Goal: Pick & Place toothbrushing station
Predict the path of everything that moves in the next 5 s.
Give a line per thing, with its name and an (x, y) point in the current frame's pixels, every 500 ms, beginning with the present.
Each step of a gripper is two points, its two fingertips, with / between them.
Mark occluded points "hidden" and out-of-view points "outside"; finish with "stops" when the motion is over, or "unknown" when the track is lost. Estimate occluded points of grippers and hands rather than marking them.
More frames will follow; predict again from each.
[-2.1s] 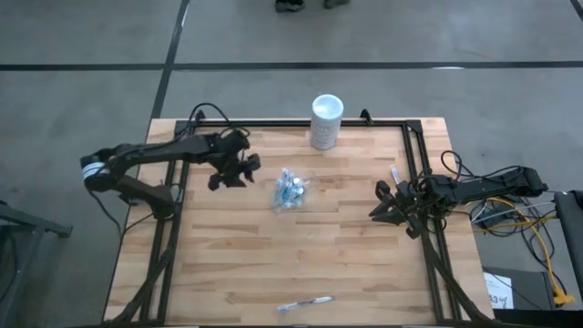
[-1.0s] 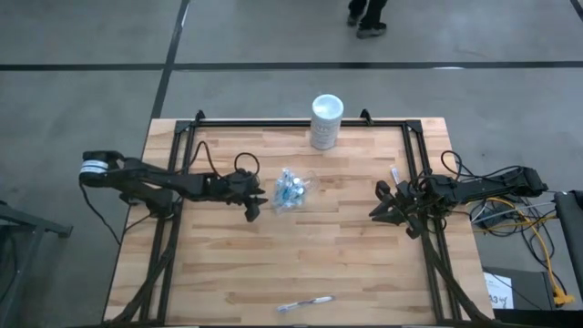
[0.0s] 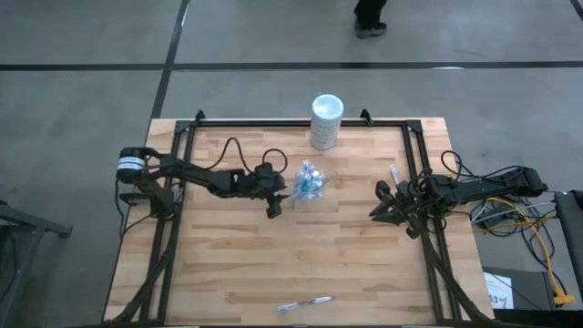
clear plastic bag of blue and white toiletries: (310, 183) (318, 177) (323, 177) stops
robot's left gripper: (286, 187)/(288, 195) (296, 179)/(298, 188) (295, 177)/(297, 185) (273, 162)/(276, 171) (269, 171)/(271, 180) (270, 193)/(271, 202) (284, 224)/(284, 234) (295, 248)/(295, 258) (280, 279)/(277, 290) (279, 298)/(276, 308) (281, 304)/(278, 315)

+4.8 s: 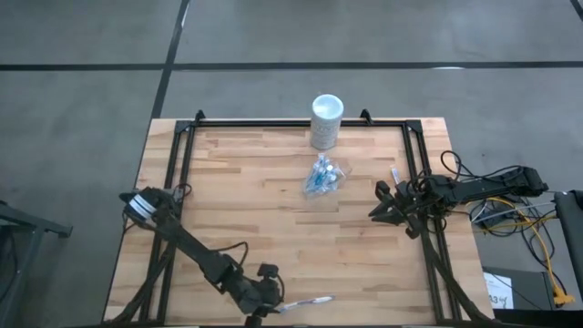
wrapped toothbrush: (306, 303) (307, 303) (310, 299) (319, 279) (332, 252) (339, 234) stops
robot's left gripper: (282, 303)/(279, 314) (282, 304)/(280, 314) (288, 293)/(287, 302) (297, 278)/(297, 282) (315, 251)/(316, 255) (321, 231)/(322, 234) (320, 229)/(322, 234) (322, 225)/(323, 232) (304, 208)/(303, 218) (263, 192)/(261, 201) (241, 193)/(239, 202)

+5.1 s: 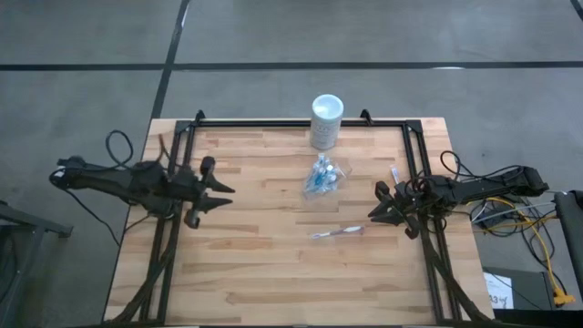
robot's left gripper: (236, 192)/(233, 201) (219, 193)/(216, 203) (225, 196)/(222, 207) (230, 201)/(228, 211) stops
robot's right gripper: (371, 220)/(369, 217) (371, 220)/(369, 217) (371, 220)/(368, 217) (371, 220)/(369, 217) (371, 220)/(369, 217) (371, 220)/(369, 217) (371, 220)/(369, 217) (364, 192)/(364, 189) (381, 169)/(384, 168) (369, 176)/(372, 174) (393, 176)/(397, 176)

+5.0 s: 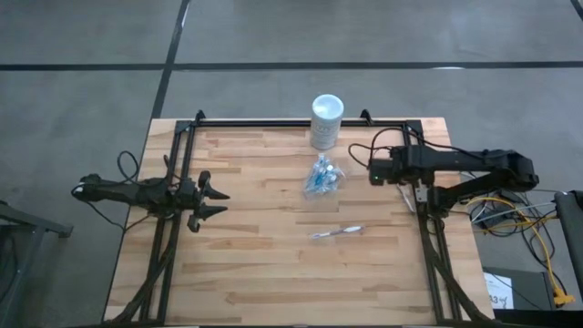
wrapped toothbrush: (402, 189) (402, 189) (402, 189) (402, 189) (402, 189) (402, 189) (400, 189) (398, 189) (397, 188) (390, 172) (375, 162)
robot's right gripper: (393, 176)/(397, 176) (397, 176)/(401, 176) (391, 180)/(397, 179) (392, 174)/(401, 174) (388, 176)/(396, 175) (388, 173)/(396, 172) (393, 173)/(399, 173) (389, 172)/(392, 172) (391, 171)/(391, 171) (386, 154)/(386, 154) (373, 129)/(373, 129)

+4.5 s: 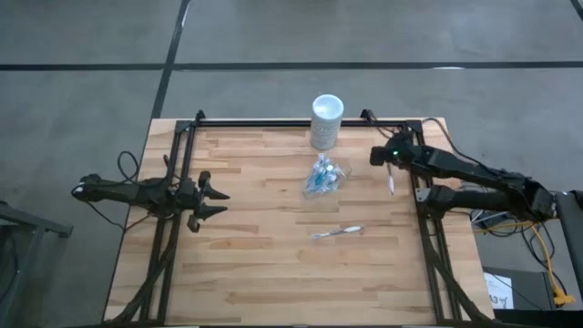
wrapped toothbrush: (390, 172) (375, 162) (360, 152) (350, 150) (342, 154) (336, 157) (335, 159) stops
robot's right gripper: (386, 154)/(386, 154) (373, 129)/(373, 129) (355, 132)/(355, 132) (344, 135)/(344, 135) (336, 141)/(336, 141) (334, 145)/(334, 145) (333, 146)/(334, 144) (335, 143)/(337, 139) (343, 153)/(344, 150) (346, 180)/(347, 175) (349, 215)/(347, 210)

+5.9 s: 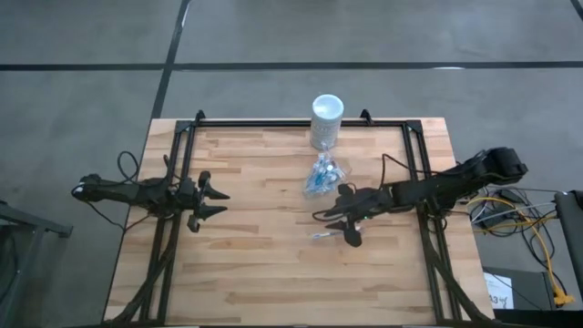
wrapped toothbrush: (337, 232) (337, 232) (337, 232) (337, 232) (337, 232) (337, 223) (341, 198) (354, 174) (349, 166) (344, 158) (340, 151)
robot's right gripper: (325, 227)/(324, 218) (325, 236)/(323, 225) (320, 239)/(319, 229) (319, 240)/(318, 233) (319, 238)/(319, 237) (317, 235)/(317, 235) (328, 199)/(328, 199) (350, 168)/(350, 168) (350, 147)/(350, 147) (338, 139)/(338, 139) (339, 137)/(339, 137)

